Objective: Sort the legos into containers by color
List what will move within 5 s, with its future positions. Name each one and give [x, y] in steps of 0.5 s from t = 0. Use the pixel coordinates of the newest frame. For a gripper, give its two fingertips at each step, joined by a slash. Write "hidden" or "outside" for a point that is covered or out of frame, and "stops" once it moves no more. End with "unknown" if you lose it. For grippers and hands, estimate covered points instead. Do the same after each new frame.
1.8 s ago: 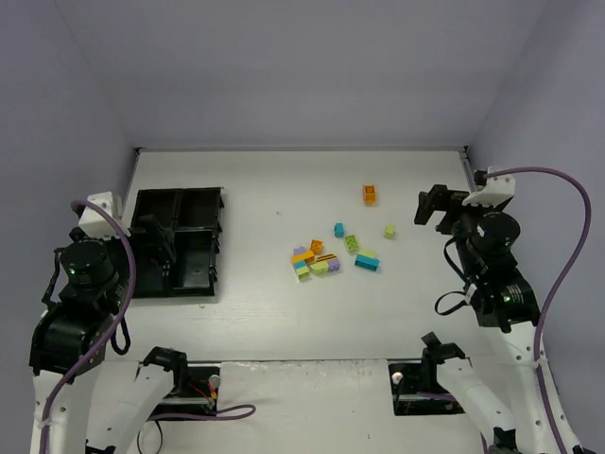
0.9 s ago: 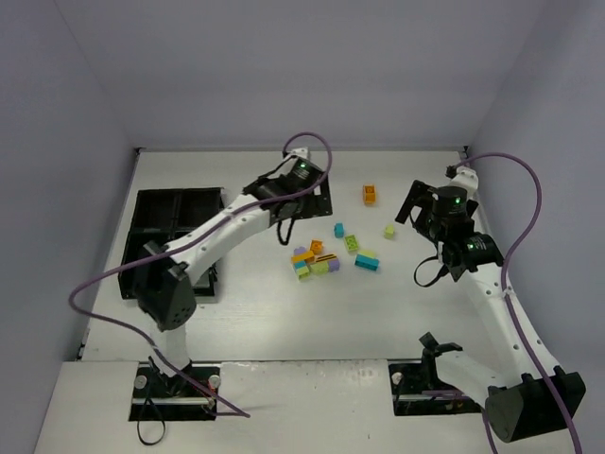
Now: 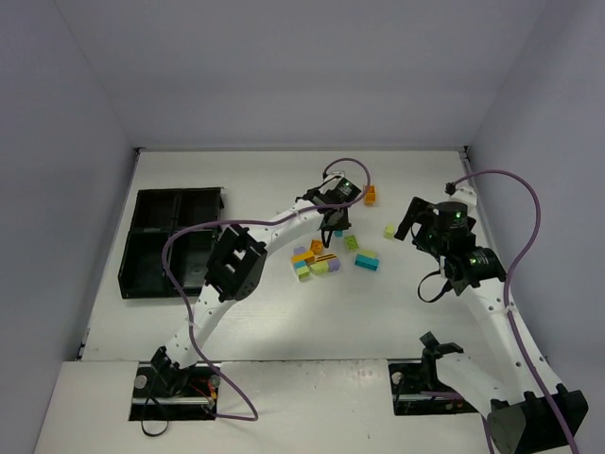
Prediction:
small teal brick: [338, 230] hidden hidden [150, 203] [160, 207] [161, 209] hidden hidden hidden [161, 209] [161, 209]
small square lime brick: [389, 232] [389, 232] [389, 232] [389, 232] [389, 232] [389, 232] [389, 232] [389, 232] [370, 212] [340, 214] [323, 220]
robot's left gripper: [341, 227]/[344, 227] [310, 211]/[313, 211] [177, 183]/[181, 182] [152, 198]/[155, 197] [157, 197]/[163, 195] [152, 196]/[167, 190] [182, 192]/[205, 182] [195, 222]/[219, 213] [220, 220]/[244, 219] [273, 214]/[292, 229] [303, 214]/[318, 237]
robot's right gripper: [399, 226]/[431, 238] [396, 230]/[428, 241] [391, 233]/[423, 242] [391, 235]/[423, 245] [389, 237]/[421, 247] [390, 233]/[420, 244] [382, 227]/[408, 237] [384, 228]/[392, 230] [369, 211]/[373, 212] [338, 208]/[341, 207] [320, 215]/[322, 213]

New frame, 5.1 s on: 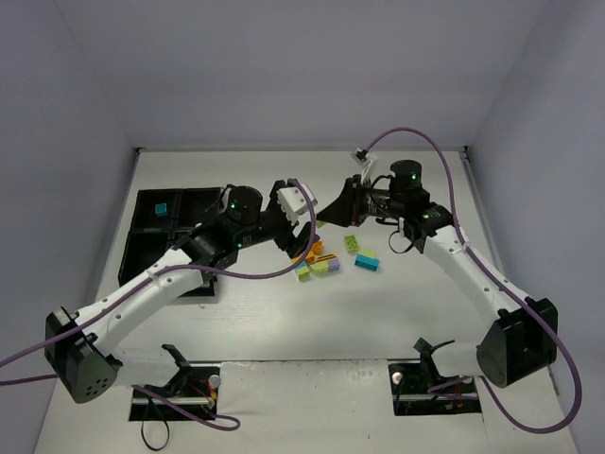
small square lime brick: [321, 221] hidden hidden hidden hidden [196, 256] stops
rectangular lime brick: [351, 243] [351, 243] [351, 243] [351, 243] [351, 243] [351, 243] [351, 243] hidden [328, 224] [304, 235] [300, 237]
robot's left gripper: [305, 213]/[320, 236] [315, 213]/[324, 227] [317, 220]/[321, 227] [250, 224]/[257, 227] [191, 236]/[198, 235] [186, 249]/[206, 243] [187, 230]/[209, 224] [190, 234]/[211, 227] [231, 230]/[252, 227] [287, 225]/[302, 224] [300, 231]/[311, 231]
robot's right gripper: [317, 217]/[319, 215] [312, 220]/[314, 219] [308, 219]/[320, 212] [335, 199]/[357, 199] [348, 215]/[372, 217] [356, 223]/[379, 226] [346, 233]/[364, 234] [346, 246]/[359, 245] [338, 235]/[345, 233] [302, 242]/[308, 236] [300, 245]/[305, 238]

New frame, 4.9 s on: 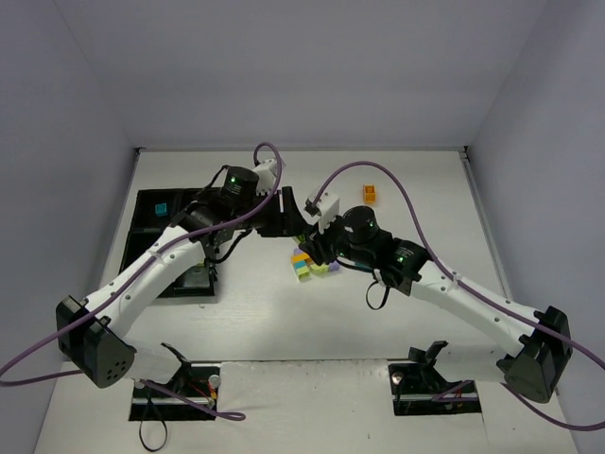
rectangular lime brick: [301, 237] [299, 238] [273, 243] [233, 251] [193, 259] hidden [187, 260] stops
small square orange brick: hidden [317, 246] [317, 246] [317, 246] [317, 246] [317, 246] [317, 246] [315, 247] [257, 191] [214, 192] [202, 197]
robot's left gripper: [300, 231]/[311, 231] [304, 234]/[305, 234] [252, 228]/[253, 227] [190, 249]/[192, 248] [183, 248]/[202, 243] [268, 220]/[287, 222] [316, 239]/[331, 243] [318, 244]/[324, 245] [262, 182]/[267, 182] [205, 185]/[210, 184] [200, 192]/[210, 191]
robot's right gripper: [300, 245]/[305, 239] [300, 246]/[306, 239] [293, 250]/[318, 228] [305, 241]/[333, 227] [319, 244]/[347, 233] [357, 235]/[386, 236] [365, 245]/[394, 249] [368, 247]/[397, 251] [367, 248]/[396, 251] [366, 250]/[395, 253] [367, 244]/[396, 248]

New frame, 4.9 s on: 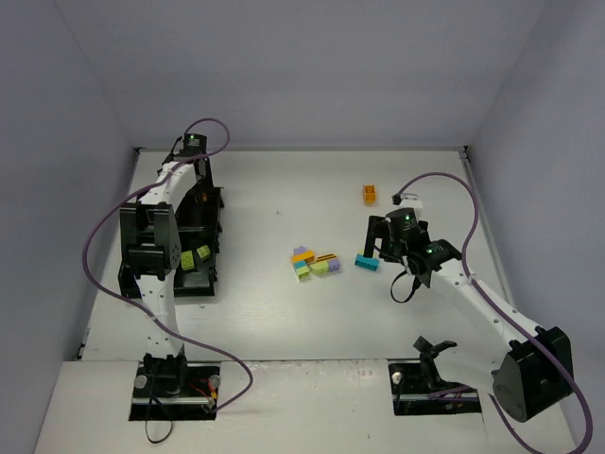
rounded orange brick: [370, 194] [370, 194] [370, 194] hidden hidden hidden [383, 166] hidden [326, 166] [303, 183] [294, 196]
robot's left gripper: [201, 193]/[209, 192] [200, 191]/[215, 188] [197, 191]/[220, 182] [192, 227]/[216, 218] [192, 234]/[215, 225] [191, 236]/[215, 228] [191, 238]/[215, 229] [191, 239]/[215, 230] [203, 233]/[226, 223] [243, 205]/[264, 193] [280, 200]/[297, 188]
robot's right gripper: [367, 247]/[397, 251] [361, 218]/[390, 222] [365, 192]/[387, 196] [364, 194]/[375, 195] [368, 179]/[393, 181] [367, 168]/[390, 169] [370, 164]/[391, 165] [377, 161]/[384, 161] [351, 175]/[357, 173] [297, 196]/[303, 191] [290, 206]/[296, 200]

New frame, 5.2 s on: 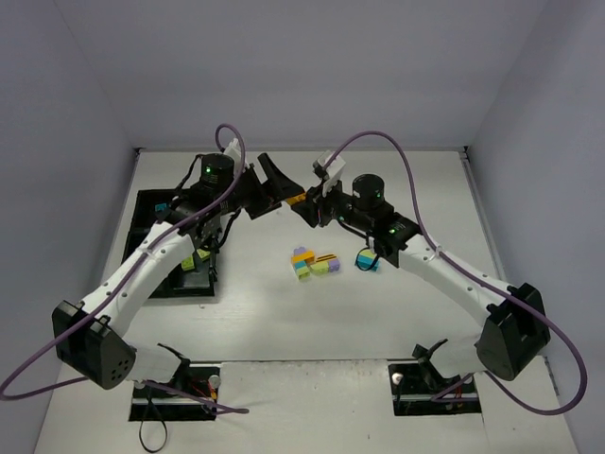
rounded orange brick: [296, 198] [296, 201] [272, 207] [208, 197] [201, 212] [200, 218] hidden hidden hidden hidden [199, 219]
curved lime brick: [367, 254] [367, 254] [367, 254] [367, 254] [367, 254] [367, 254] hidden hidden hidden [328, 234] [327, 238]
long teal brick: [367, 263] [367, 263] [367, 263] [367, 263] [367, 263] [367, 263] [367, 263] [366, 263] [357, 261] hidden [337, 239]
robot's left gripper: [286, 203]/[304, 191] [294, 203]/[301, 198] [263, 203]/[272, 198] [200, 193]/[210, 188] [194, 207]/[211, 200] [194, 197]/[217, 186] [227, 224]/[253, 221] [225, 229]/[251, 225] [234, 229]/[260, 226] [283, 224]/[303, 222] [313, 235]/[332, 233]
robot's right gripper: [291, 206]/[297, 199] [290, 211]/[296, 205] [293, 220]/[316, 202] [326, 230]/[353, 218] [352, 234]/[380, 230] [355, 244]/[382, 245] [350, 253]/[377, 259] [352, 259]/[376, 268] [352, 259]/[370, 263] [326, 239]/[343, 229] [321, 248]/[336, 233]

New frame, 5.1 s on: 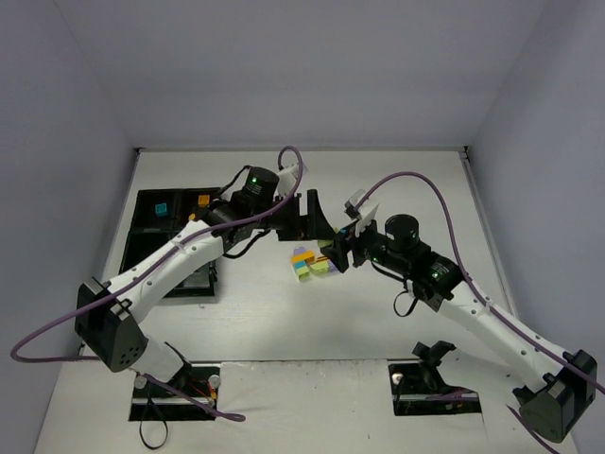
curved lime brick: [327, 238] [328, 239] [284, 214] [214, 232] [202, 272] stops
long teal brick: [337, 239] [337, 240] [336, 250] hidden [333, 253] [327, 250] [321, 246] [318, 245] [317, 245] [214, 202] [171, 208]
robot's left gripper: [316, 238]/[335, 236] [328, 238]/[333, 238] [285, 215]/[290, 214] [210, 227]/[217, 225] [188, 251]/[207, 244] [222, 234]/[244, 225] [294, 237]/[311, 232] [315, 254]/[329, 250] [320, 252]/[324, 251] [220, 203]/[227, 201] [160, 199]/[169, 195]
robot's right gripper: [321, 249]/[336, 234] [322, 251]/[336, 235] [325, 261]/[338, 246] [323, 264]/[337, 249] [323, 264]/[336, 249] [315, 259]/[327, 242] [307, 257]/[317, 239] [306, 258]/[316, 240] [304, 260]/[319, 235] [310, 254]/[334, 229] [311, 257]/[335, 234]

